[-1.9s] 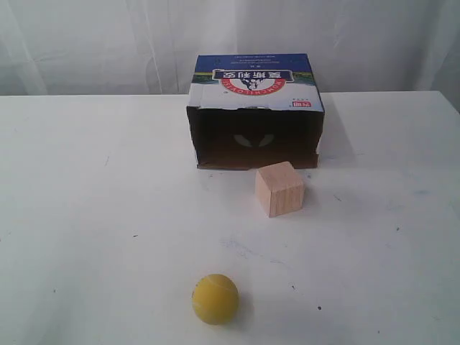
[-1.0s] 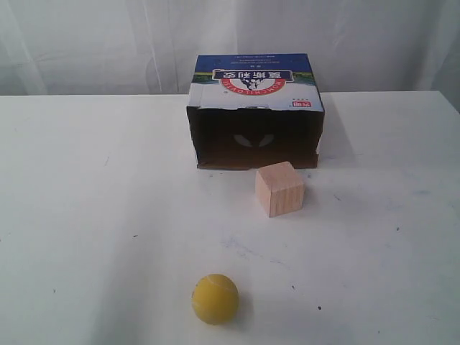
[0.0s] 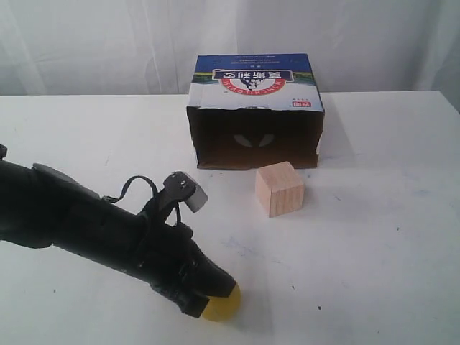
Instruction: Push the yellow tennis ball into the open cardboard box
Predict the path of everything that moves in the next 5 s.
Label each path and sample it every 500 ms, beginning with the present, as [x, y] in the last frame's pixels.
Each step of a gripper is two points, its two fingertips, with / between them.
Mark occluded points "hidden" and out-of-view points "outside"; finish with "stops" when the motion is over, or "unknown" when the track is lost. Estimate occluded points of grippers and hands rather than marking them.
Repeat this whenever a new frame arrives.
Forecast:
yellow tennis ball: [218, 298] [208, 258] [209, 227] [215, 206] [210, 188] [207, 170] [205, 167] [208, 165] [211, 165] [216, 163] [240, 150]
robot's left gripper: [242, 290]/[243, 293] [237, 198]/[239, 200] [235, 197]/[237, 199] [248, 184]/[250, 185] [240, 106]/[242, 107] [231, 178]/[233, 179] [243, 168]/[245, 169] [229, 150]/[231, 152] [222, 189]/[223, 190] [246, 165]/[247, 167] [254, 145]/[255, 146]

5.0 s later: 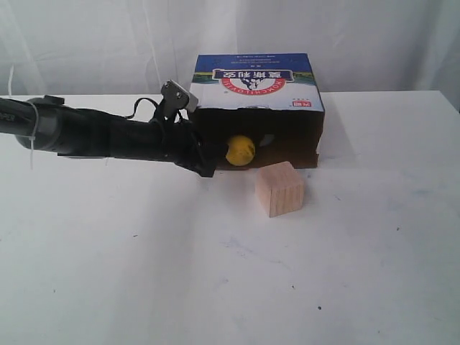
yellow tennis ball: [240, 150] [269, 122] [268, 111] [261, 107] [248, 109] [236, 110] [235, 111] [247, 109] [240, 108] [218, 109] [227, 111]
robot's left gripper: [254, 145]/[255, 146] [272, 176]/[273, 177] [113, 169]/[115, 169] outside outside outside outside outside outside outside outside

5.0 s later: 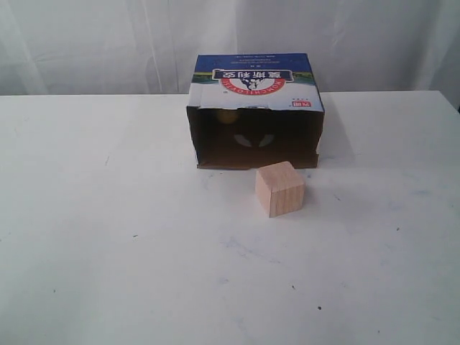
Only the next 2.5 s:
yellow tennis ball: [227, 111] [242, 113] [233, 113] [223, 114] [229, 115] [234, 113]

